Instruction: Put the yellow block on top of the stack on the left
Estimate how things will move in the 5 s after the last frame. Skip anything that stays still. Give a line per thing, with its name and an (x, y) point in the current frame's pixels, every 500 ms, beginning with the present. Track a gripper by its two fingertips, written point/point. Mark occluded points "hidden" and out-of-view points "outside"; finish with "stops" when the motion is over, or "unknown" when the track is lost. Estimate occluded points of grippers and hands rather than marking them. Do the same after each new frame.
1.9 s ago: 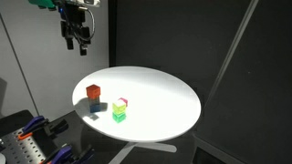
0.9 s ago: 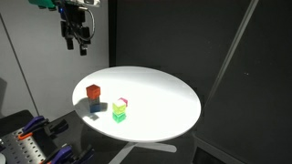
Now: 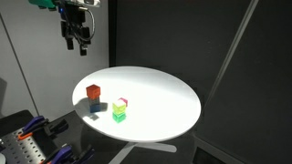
gripper: (83, 56)/(71, 50) (89, 56)/(78, 50) (101, 57)/(90, 51) (114, 61)/(103, 54) (127, 65)/(116, 59) (130, 73)/(119, 67) (128, 80)/(117, 74) (129, 87)/(117, 81) (126, 94)/(115, 88) (125, 98)/(116, 91) (124, 101)/(116, 95)

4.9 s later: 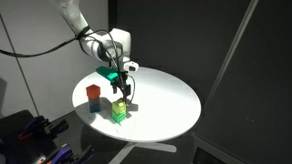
yellow block: (119, 107) (119, 107) (119, 107) (119, 107) (119, 107) (121, 105) (123, 97) (125, 87) (122, 77) (117, 72) (113, 68)
gripper: (124, 101)/(116, 94) (125, 103)/(117, 96) (126, 105)/(117, 98) (126, 107)/(118, 99) (126, 108)/(118, 101) (126, 106)/(121, 101) (129, 98)/(124, 94) (131, 88)/(125, 84) (128, 76)/(123, 73) (123, 67)/(117, 64) (119, 65)/(113, 62)

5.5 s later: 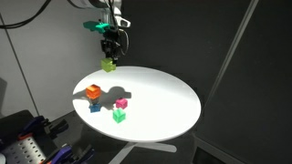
yellow block: (108, 65) (101, 67) (95, 69) (90, 71) (90, 74) (92, 76) (92, 79) (92, 80) (92, 81) stops
gripper: (114, 64)/(108, 61) (108, 66)/(102, 63) (101, 68)/(94, 65) (97, 70)/(90, 68) (97, 73)/(90, 70) (98, 75)/(91, 73) (98, 78)/(91, 75) (98, 79)/(91, 77) (98, 80)/(92, 77) (99, 80)/(91, 78) (101, 80)/(89, 75)

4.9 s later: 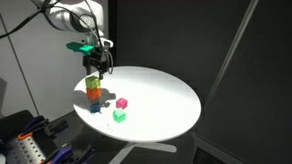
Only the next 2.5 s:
gripper: (101, 80)/(90, 75) (102, 77)/(91, 73) (103, 69)/(92, 65) (102, 59)/(91, 54) (97, 50)/(87, 45) (93, 44)/(82, 39)

